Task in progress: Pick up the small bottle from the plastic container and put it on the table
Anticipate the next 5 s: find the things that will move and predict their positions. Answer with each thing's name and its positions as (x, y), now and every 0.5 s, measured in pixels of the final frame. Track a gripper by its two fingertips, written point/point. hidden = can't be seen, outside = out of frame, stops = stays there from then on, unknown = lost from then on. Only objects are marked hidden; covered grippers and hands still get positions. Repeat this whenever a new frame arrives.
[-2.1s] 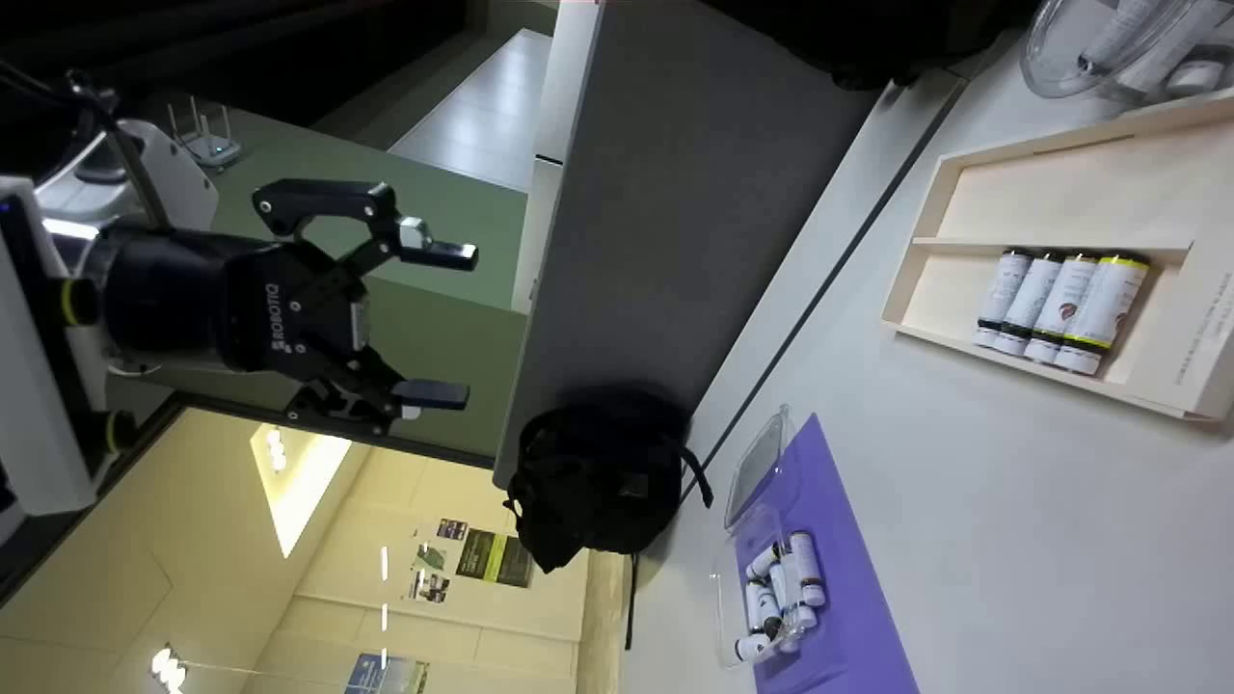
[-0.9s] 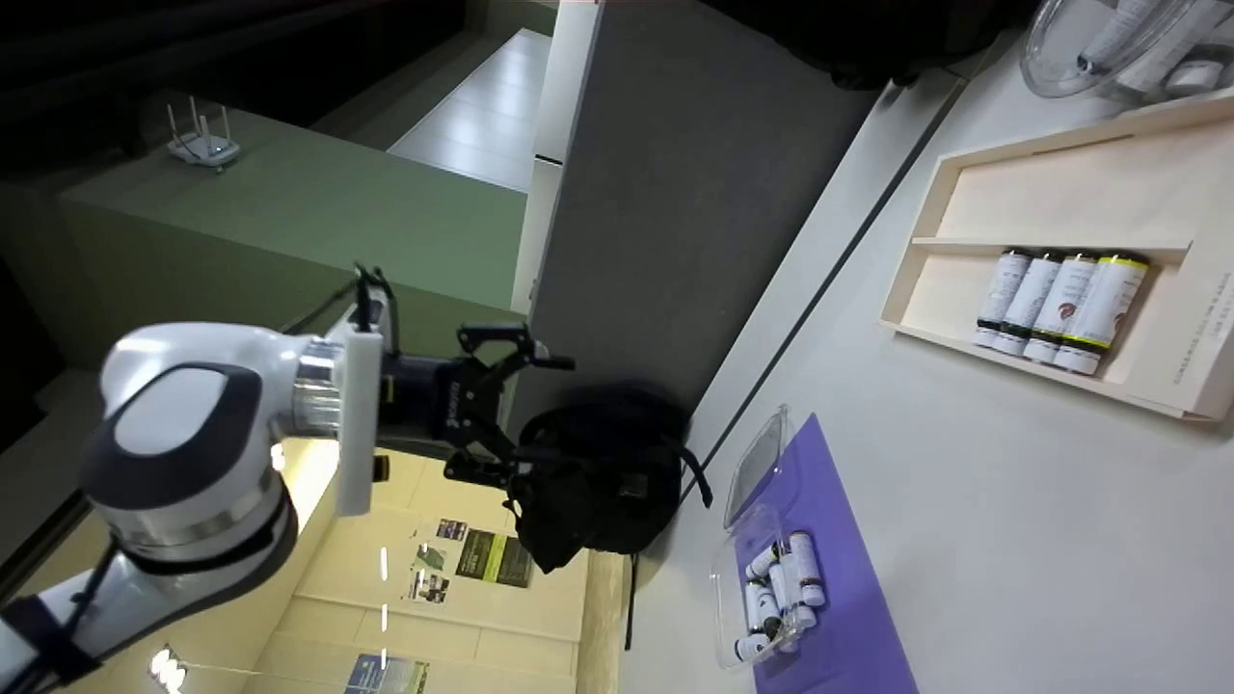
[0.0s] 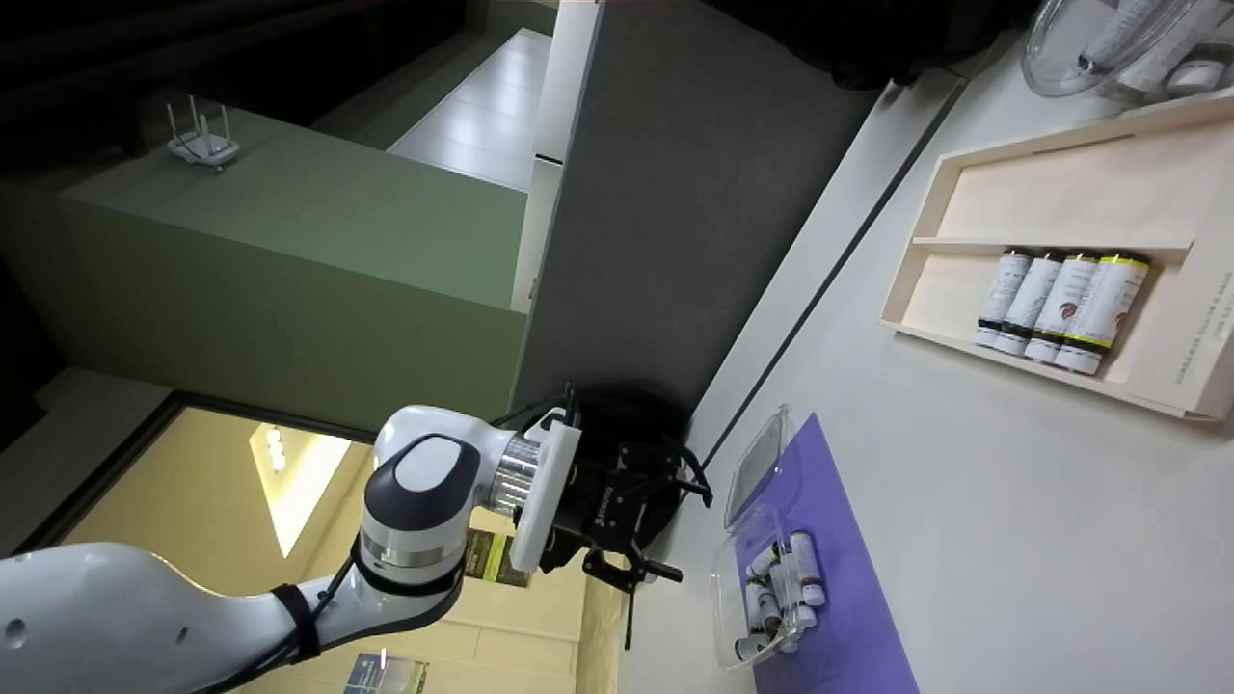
small white bottle with dark end: (765, 605) (765, 605) (765, 605) (765, 605) (765, 604) (765, 599) (762, 585) stops
gripper: (704, 493)/(681, 571) (710, 494)/(687, 571) (760, 523)/(736, 594) (767, 546)/(741, 613) (788, 568)/(765, 626) (783, 581)/(774, 604) (781, 575)/(781, 576) (767, 557)/(755, 587) (768, 525)/(750, 595) (762, 525)/(751, 596) (759, 531)/(752, 595)

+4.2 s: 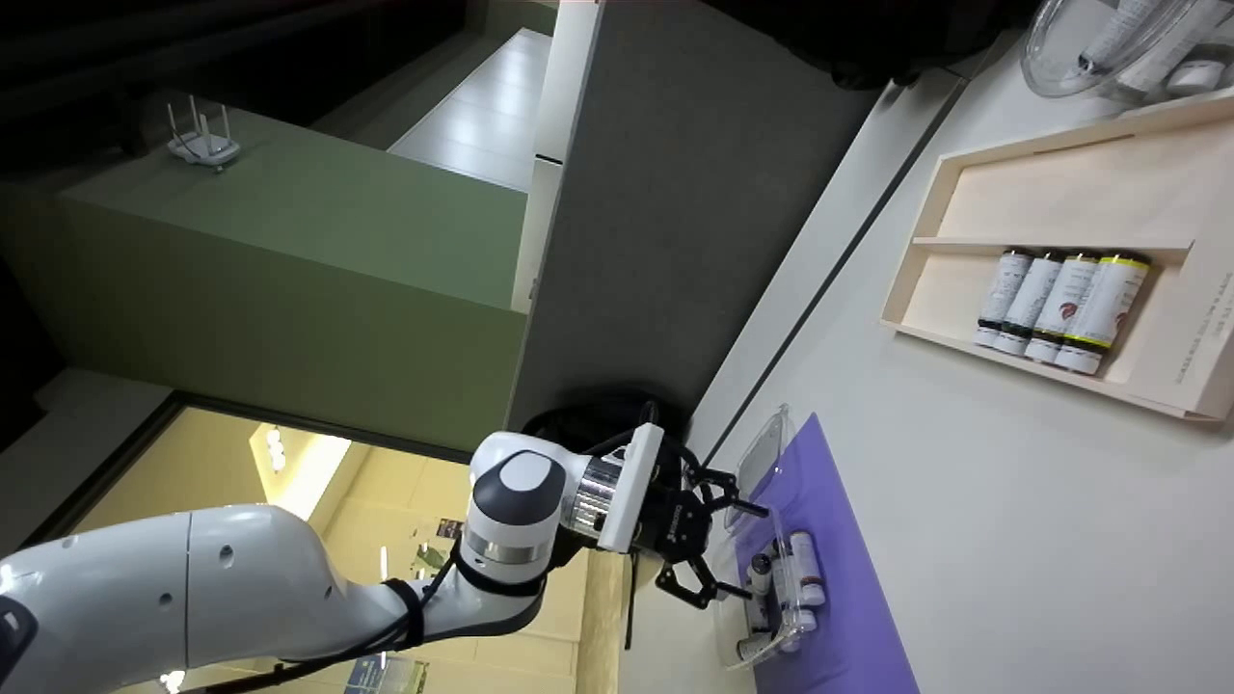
gripper: (763, 516)/(749, 591) (761, 530)/(751, 597) (759, 536)/(753, 595) (760, 561)/(757, 588) (760, 564)/(756, 584) (756, 559)/(752, 579) (751, 566)/(746, 585) (758, 556)/(753, 576) (757, 557)/(753, 577) (709, 557)/(705, 577) (663, 540)/(658, 576)

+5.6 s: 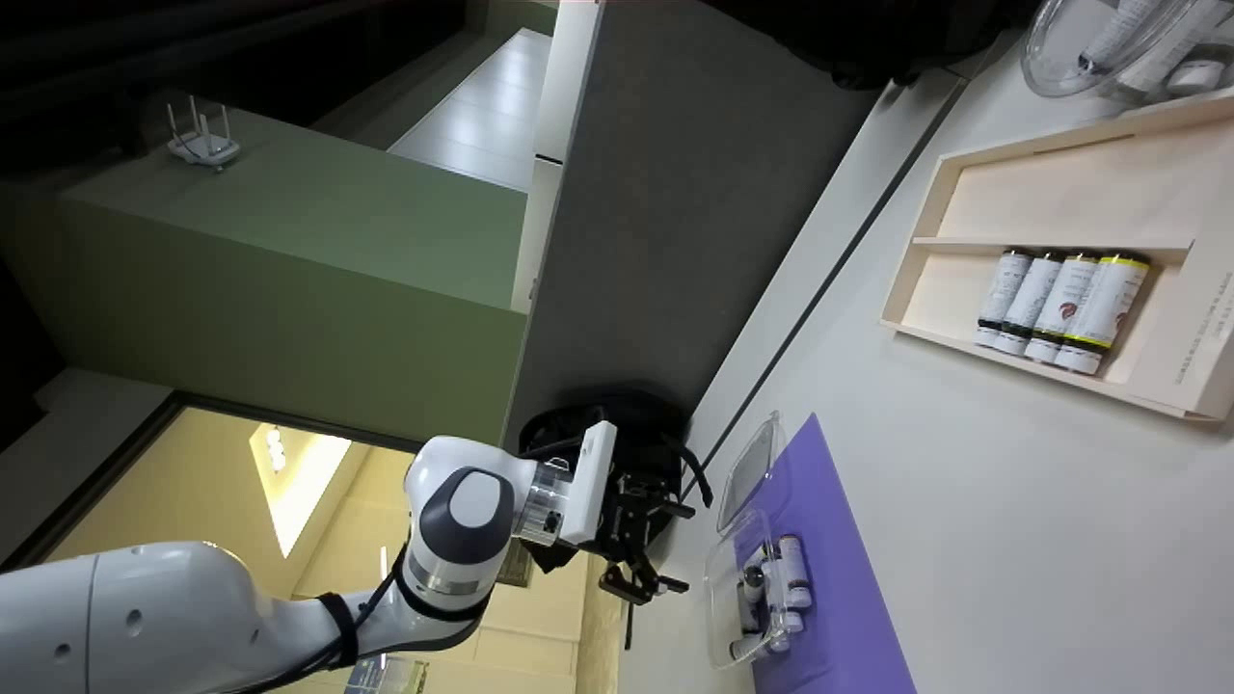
small white bottle with dark end: (754, 586) (754, 586) (754, 586) (754, 586) (754, 586) (754, 586) (754, 586) (752, 591) (749, 590) (698, 568) (700, 533)
gripper: (690, 516)/(685, 583) (721, 531)/(712, 597) (729, 541)/(714, 606) (735, 550)/(719, 614) (742, 552)/(728, 610) (750, 568)/(741, 603) (750, 567)/(738, 609) (751, 583)/(745, 600) (749, 582)/(743, 599) (696, 557)/(691, 574) (695, 527)/(689, 546)

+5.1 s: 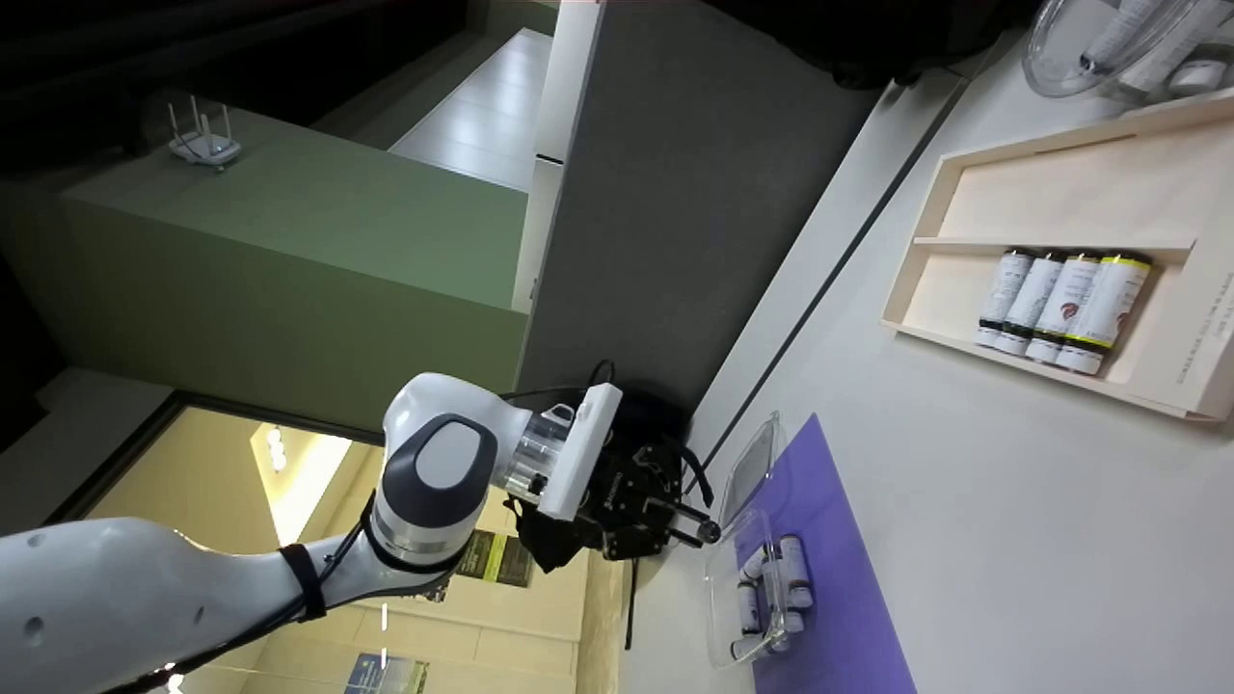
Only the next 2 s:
small white bottle with dark end: (702, 528) (770, 504) (777, 494) (793, 526) (808, 535)
gripper: (703, 520)/(697, 540) (768, 486)/(761, 508) (775, 476)/(766, 495) (792, 509)/(782, 529) (800, 515)/(790, 535)

